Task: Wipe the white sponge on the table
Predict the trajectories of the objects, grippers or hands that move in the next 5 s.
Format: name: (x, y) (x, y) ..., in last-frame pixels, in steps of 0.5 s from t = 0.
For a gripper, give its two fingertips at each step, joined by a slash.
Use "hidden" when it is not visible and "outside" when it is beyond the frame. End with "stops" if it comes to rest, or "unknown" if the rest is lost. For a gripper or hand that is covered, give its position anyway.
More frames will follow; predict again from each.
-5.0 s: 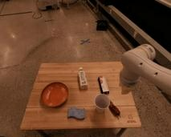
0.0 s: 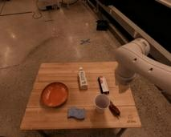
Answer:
robot's right gripper: (119, 93)/(113, 82) (117, 93)/(110, 82) (116, 93)/(110, 82) (116, 94)/(109, 83) (112, 95)/(106, 84) (114, 95)/(108, 84) (114, 96)/(107, 85) (110, 98)/(102, 87) (109, 103)/(97, 84) (97, 109)/(87, 92) (93, 113)/(84, 96)

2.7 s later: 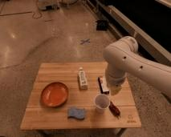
robot's right gripper: (113, 97)/(106, 86) (113, 96)/(106, 85) (111, 99)/(102, 84) (102, 105)/(91, 87) (95, 111)/(86, 93) (90, 115)/(82, 97) (86, 118)/(78, 101) (85, 120)/(76, 104) (84, 117)/(79, 107) (82, 115)/(79, 108) (87, 114)/(83, 107)

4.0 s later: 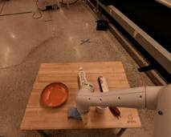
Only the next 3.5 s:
blue sponge: (76, 113) (76, 113) (76, 112) (78, 111) (81, 109) (83, 107) stops
translucent plastic cup: (102, 103) (102, 103) (102, 103) (103, 103) (105, 103) (107, 103) stops
robot's right gripper: (84, 117)/(79, 107) (82, 115)/(79, 108) (87, 114)/(83, 107) (88, 114)/(86, 107) (89, 111)/(86, 103) (88, 112)/(85, 104) (91, 109)/(89, 102) (88, 110)/(86, 102)

